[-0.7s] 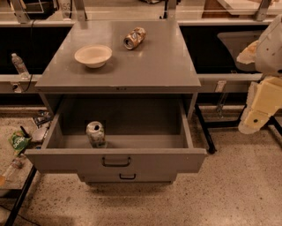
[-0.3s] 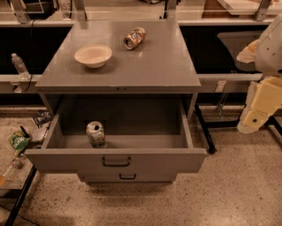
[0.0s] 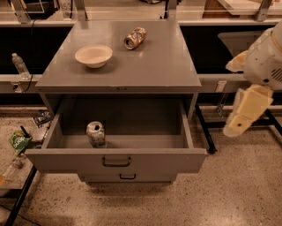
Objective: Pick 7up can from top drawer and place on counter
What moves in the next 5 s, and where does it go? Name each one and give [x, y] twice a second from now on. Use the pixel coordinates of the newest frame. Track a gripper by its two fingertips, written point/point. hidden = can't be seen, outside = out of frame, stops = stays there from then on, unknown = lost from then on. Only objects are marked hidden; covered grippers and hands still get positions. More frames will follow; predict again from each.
robot gripper with yellow fingers: [228, 133]/[227, 67] [191, 135]/[197, 76] [179, 136]/[187, 79] [159, 137]/[173, 88] [143, 138]/[158, 92] [128, 138]/[143, 95] [114, 138]/[128, 98] [107, 140]/[121, 101] [100, 142]/[114, 104] [93, 143]/[108, 106] [87, 143]/[101, 110]

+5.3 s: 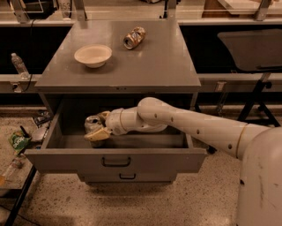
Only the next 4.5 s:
silver 7up can: [95, 131] [101, 128] [107, 124] [115, 111] [127, 83] [137, 59] [142, 51] [146, 54] stops
robot gripper with yellow fingers: [86, 137]/[98, 115] [91, 133]/[101, 113] [97, 129]/[105, 110] [104, 115]/[114, 96] [115, 87]/[127, 67] [125, 62]/[137, 42] [130, 53]/[141, 35] [134, 54]/[144, 39] [137, 53]/[146, 41] [135, 59]/[148, 39]

